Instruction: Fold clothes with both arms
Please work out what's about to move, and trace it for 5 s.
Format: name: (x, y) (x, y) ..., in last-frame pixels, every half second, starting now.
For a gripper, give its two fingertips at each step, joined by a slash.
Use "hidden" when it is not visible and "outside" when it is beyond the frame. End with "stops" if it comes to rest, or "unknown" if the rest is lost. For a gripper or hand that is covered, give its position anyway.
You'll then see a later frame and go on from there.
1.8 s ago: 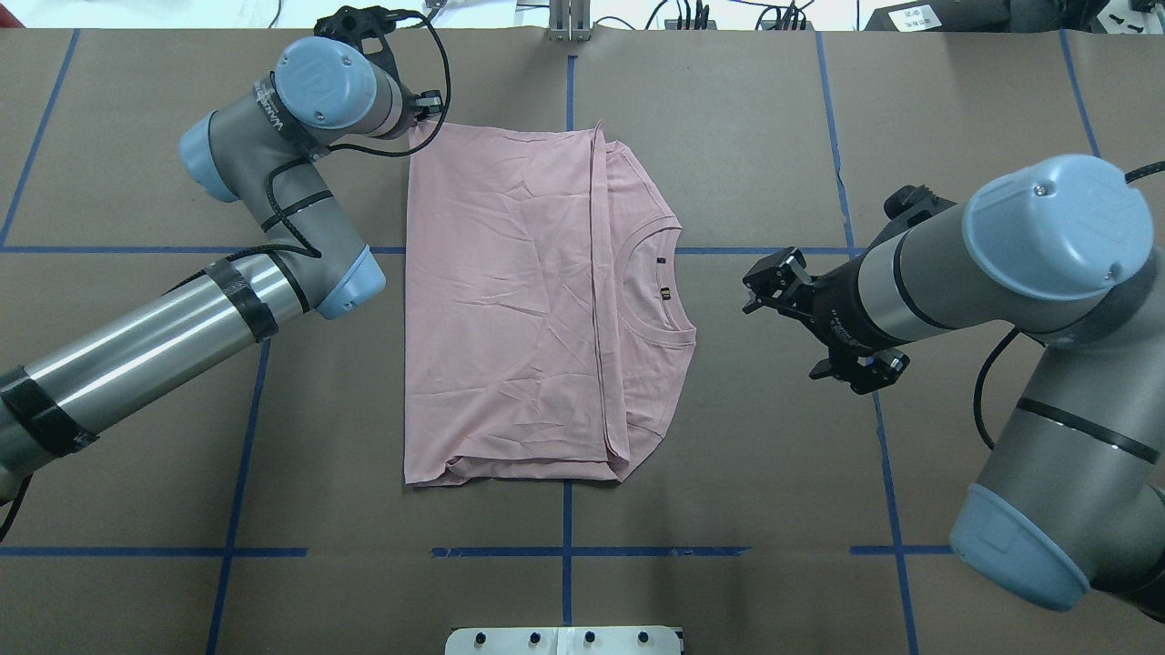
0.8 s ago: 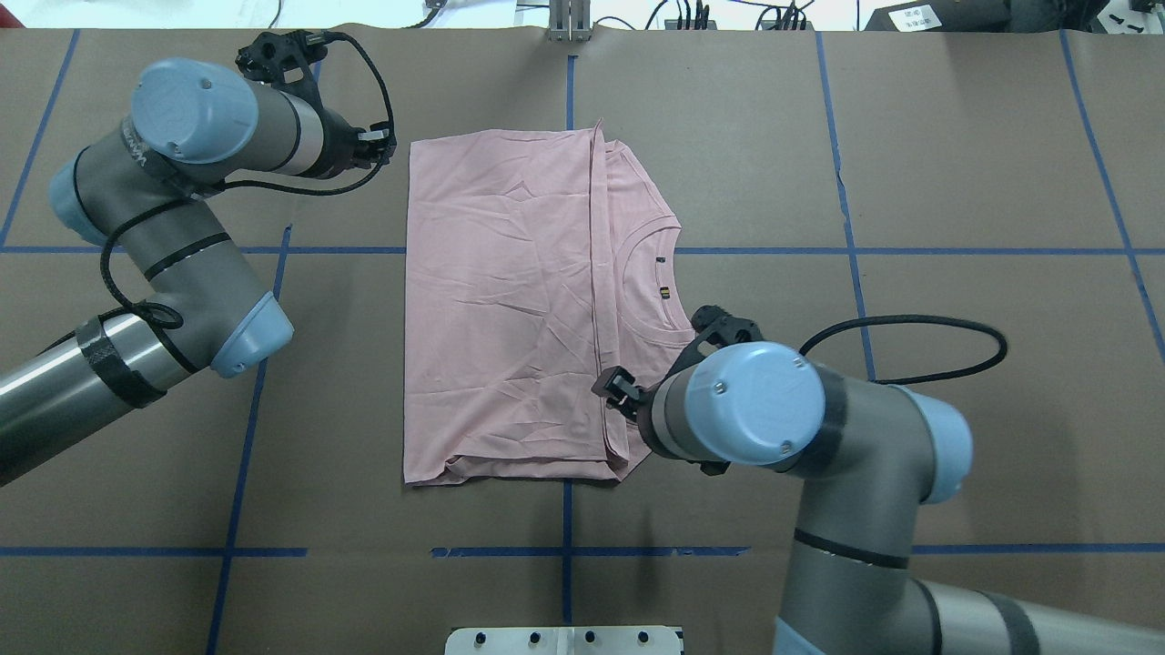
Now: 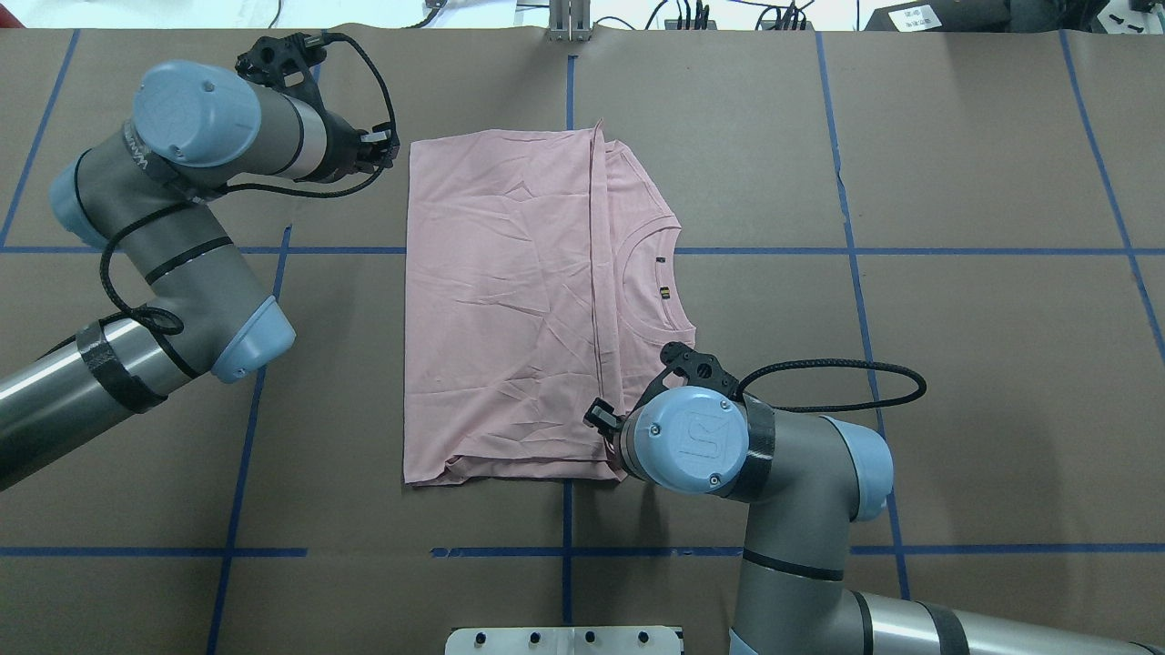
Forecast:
robot's left gripper: (373, 165)/(389, 159) (374, 164)/(391, 159) (372, 165)/(389, 159) (370, 165)/(386, 159) (370, 165)/(386, 159) (369, 165)/(385, 160) (368, 166)/(385, 160) (378, 175)/(394, 168) (411, 308)/(427, 300) (402, 424)/(418, 414) (399, 466)/(426, 451)
robot's right gripper: (607, 431)/(655, 463) (606, 442)/(645, 469) (617, 450)/(635, 462) (616, 448)/(638, 463) (612, 441)/(651, 467) (617, 443)/(649, 465) (629, 453)/(629, 453) (628, 451)/(628, 452) (633, 464)/(634, 464) (640, 472)/(641, 473) (639, 473)/(640, 474)

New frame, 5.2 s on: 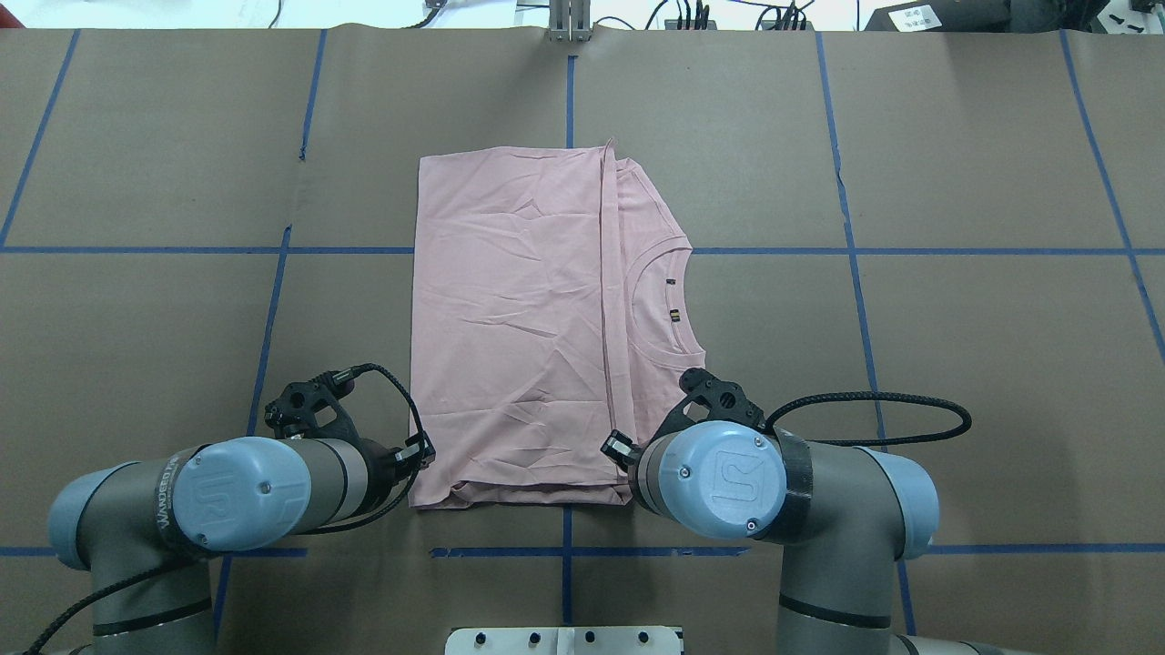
pink t-shirt: (546, 327) (546, 327) (546, 327) (549, 333) (558, 348) (565, 330) (569, 313) (567, 303) stops
robot's left gripper: (398, 475)/(426, 459) (406, 507)/(432, 493) (410, 513)/(430, 502) (421, 507)/(422, 507) (421, 523)/(422, 522) (433, 399)/(434, 398) (428, 278)/(429, 278) (443, 241)/(444, 240) (439, 223)/(440, 223) (417, 174)/(435, 168) (384, 155)/(416, 147)
robot's right gripper: (639, 474)/(640, 474) (639, 474)/(640, 474) (639, 474)/(640, 474) (640, 472)/(640, 473) (655, 501)/(656, 501) (672, 418)/(673, 419) (662, 274)/(663, 275) (647, 235)/(647, 236) (645, 225)/(645, 226) (652, 188)/(668, 201) (676, 132)/(727, 166)

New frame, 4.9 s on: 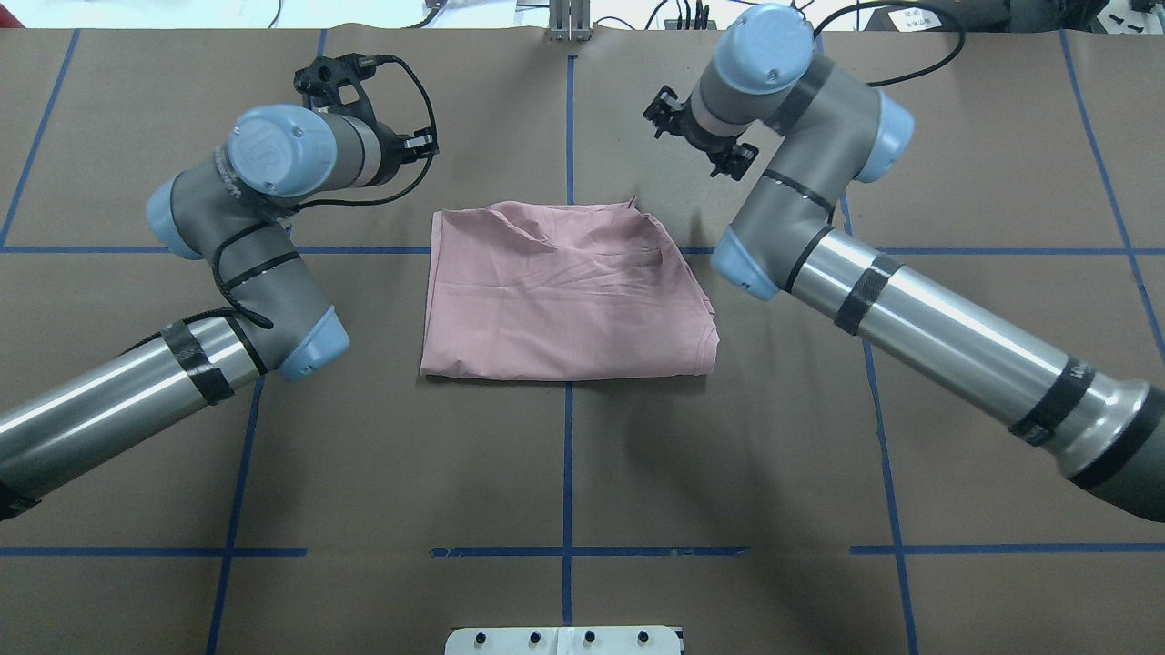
robot's left gripper: (393, 157)/(424, 149) (216, 125)/(249, 128) outside outside outside outside outside outside outside outside outside
robot's right gripper: (666, 136)/(714, 170) (835, 98)/(892, 125) (1087, 85)/(1149, 101) outside outside outside outside outside outside outside outside

